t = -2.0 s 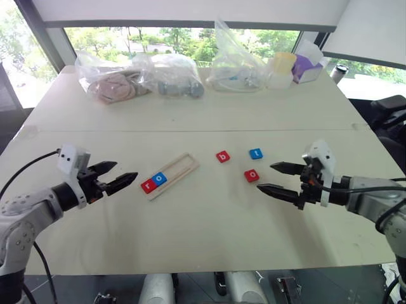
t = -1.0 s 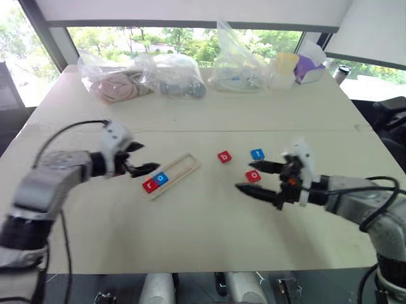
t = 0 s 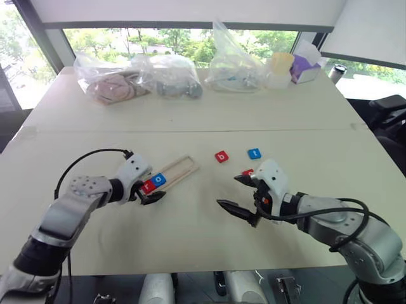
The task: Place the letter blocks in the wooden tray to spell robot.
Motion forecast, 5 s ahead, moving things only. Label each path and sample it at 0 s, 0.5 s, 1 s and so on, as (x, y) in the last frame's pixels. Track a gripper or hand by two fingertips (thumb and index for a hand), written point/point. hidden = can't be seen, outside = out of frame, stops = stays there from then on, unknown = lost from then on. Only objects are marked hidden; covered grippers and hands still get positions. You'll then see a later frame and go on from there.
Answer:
wooden tray: (170, 178) (172, 179) (183, 191) (202, 181) (200, 183) stops
red letter r block: (148, 187) (150, 188) (158, 191) (178, 177) (176, 182) stops
blue letter o block: (159, 180) (161, 181) (172, 189) (192, 177) (190, 181) stops
red letter b block: (223, 156) (223, 156) (223, 156) (223, 156) (223, 156) (223, 156) (240, 163) (262, 172) (273, 180) (270, 186) (269, 189)
left gripper: (152, 174)/(167, 193) (152, 177)/(166, 195) (166, 181)/(167, 205) (187, 168)/(185, 191) (181, 172)/(178, 198) (152, 146)/(160, 170) (161, 154)/(170, 179) (176, 163)/(185, 189) (182, 169)/(190, 196) (173, 169)/(179, 196) (177, 173)/(179, 203)
right gripper: (233, 177)/(216, 201) (231, 178)/(214, 201) (247, 174)/(229, 196) (251, 177)/(232, 197) (251, 161)/(230, 177) (230, 143)/(211, 153) (248, 156)/(230, 164) (269, 166)/(254, 173) (283, 175)/(267, 180) (292, 168)/(269, 174) (288, 170)/(273, 188)

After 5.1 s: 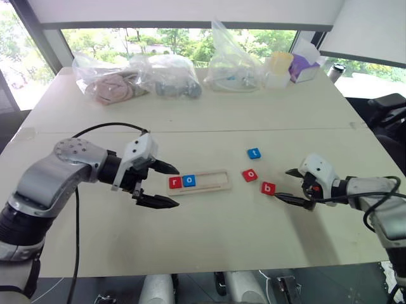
red letter b block: (269, 189) (268, 190) (270, 192) (270, 189) (269, 186) (259, 173) (223, 168) (203, 175) (200, 178) (201, 177) (197, 181)
left gripper: (180, 174)/(180, 205) (168, 177)/(171, 208) (161, 174)/(165, 202) (162, 174)/(167, 202) (162, 175)/(167, 202) (155, 174)/(161, 200) (149, 176)/(155, 203) (150, 177)/(157, 203) (152, 174)/(160, 200) stops
right gripper: (285, 172)/(273, 194) (278, 168)/(270, 191) (275, 174)/(267, 197) (276, 169)/(267, 193) (273, 173)/(265, 193) (260, 166)/(254, 180) (222, 162)/(220, 175) (200, 169)/(201, 182) (197, 171)/(199, 184) (198, 170)/(199, 184) (192, 174)/(195, 189)

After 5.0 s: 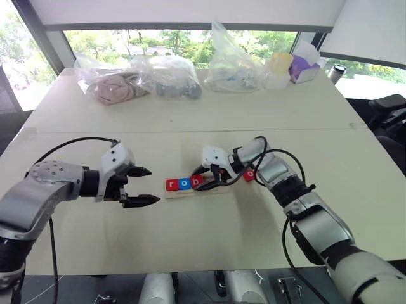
red letter o block: (251, 175) (251, 175) (251, 175) (251, 175) (251, 175) (251, 175) (250, 175) (248, 174) (258, 172) (264, 191) (263, 194)
left gripper: (152, 174)/(161, 199) (152, 172)/(161, 197) (153, 170)/(162, 195) (154, 169)/(162, 193) (156, 168)/(164, 192) (158, 166)/(166, 190) (169, 161)/(175, 187) (172, 163)/(178, 189) (171, 166)/(177, 191) (175, 165)/(179, 190) (174, 163)/(177, 189)
right gripper: (192, 174)/(195, 189) (193, 163)/(194, 186) (196, 154)/(194, 178) (198, 145)/(193, 169) (203, 149)/(197, 173) (214, 150)/(206, 171) (257, 153)/(235, 160) (257, 167)/(237, 176) (265, 168)/(252, 173) (274, 182)/(258, 187) (289, 154)/(261, 163)

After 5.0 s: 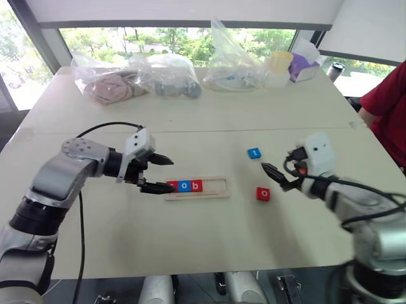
red letter o block: (263, 194) (263, 194) (263, 194) (241, 183) (217, 178) (213, 184) (210, 185) stops
left gripper: (174, 163)/(177, 189) (187, 173)/(186, 206) (181, 174)/(184, 206) (164, 174)/(168, 202) (154, 178)/(159, 206) (155, 179)/(161, 207) (155, 177)/(161, 206) stops
right gripper: (289, 154)/(261, 163) (273, 175)/(264, 199) (263, 183)/(258, 203) (239, 176)/(236, 190) (213, 171)/(214, 185) (208, 176)/(210, 192) (205, 170)/(208, 194) (213, 158)/(212, 184) (223, 158)/(218, 183) (219, 158)/(214, 182) (226, 156)/(221, 183)

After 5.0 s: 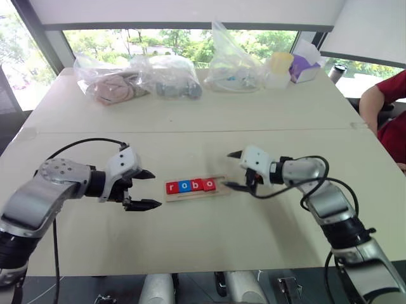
blue letter t block: hidden (255, 154) (255, 154) (255, 154) (255, 154) hidden hidden (252, 188) (253, 189) (254, 187) (241, 186)
left gripper: (155, 177)/(162, 204) (157, 175)/(163, 202) (158, 174)/(165, 201) (165, 167)/(172, 194) (167, 166)/(173, 193) (167, 167)/(173, 194) (168, 168)/(174, 195) (171, 170)/(174, 198) (175, 175)/(175, 205) (173, 179)/(176, 208) (170, 180)/(175, 208)
right gripper: (226, 156)/(221, 183) (216, 162)/(209, 190) (229, 148)/(220, 173) (252, 136)/(235, 152) (259, 146)/(243, 152) (264, 160)/(251, 165) (267, 171)/(247, 174) (265, 172)/(244, 183) (263, 175)/(255, 196) (256, 182)/(252, 194) (243, 179)/(241, 193)
human hand on the left: outside outside outside outside (382, 142)/(377, 144) outside outside (375, 135)/(370, 136) (379, 134)/(372, 134) (383, 132)/(375, 134) (396, 128)/(391, 140)

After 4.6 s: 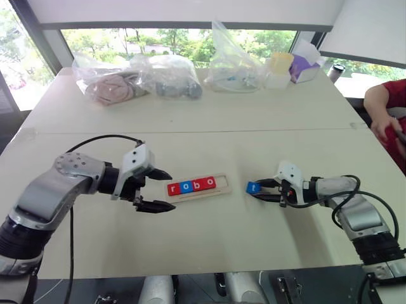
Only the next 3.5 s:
blue letter t block: (253, 187) (239, 185) (224, 183) (220, 181) stops
left gripper: (173, 179)/(176, 207) (169, 180)/(174, 208) (166, 181)/(172, 209) (166, 181)/(173, 208) (166, 181)/(173, 208) (166, 179)/(173, 206) (163, 175)/(171, 201) (161, 171)/(170, 196)
right gripper: (255, 182)/(251, 194) (239, 179)/(238, 192) (224, 176)/(225, 190) (220, 174)/(221, 188) (218, 168)/(221, 185) (221, 159)/(223, 182) (226, 153)/(224, 176) (232, 148)/(225, 170)
human hand on the left: (400, 130)/(387, 141) (395, 128)/(392, 140) (390, 125)/(398, 139) (386, 125)/(393, 139) (385, 125)/(391, 139) stops

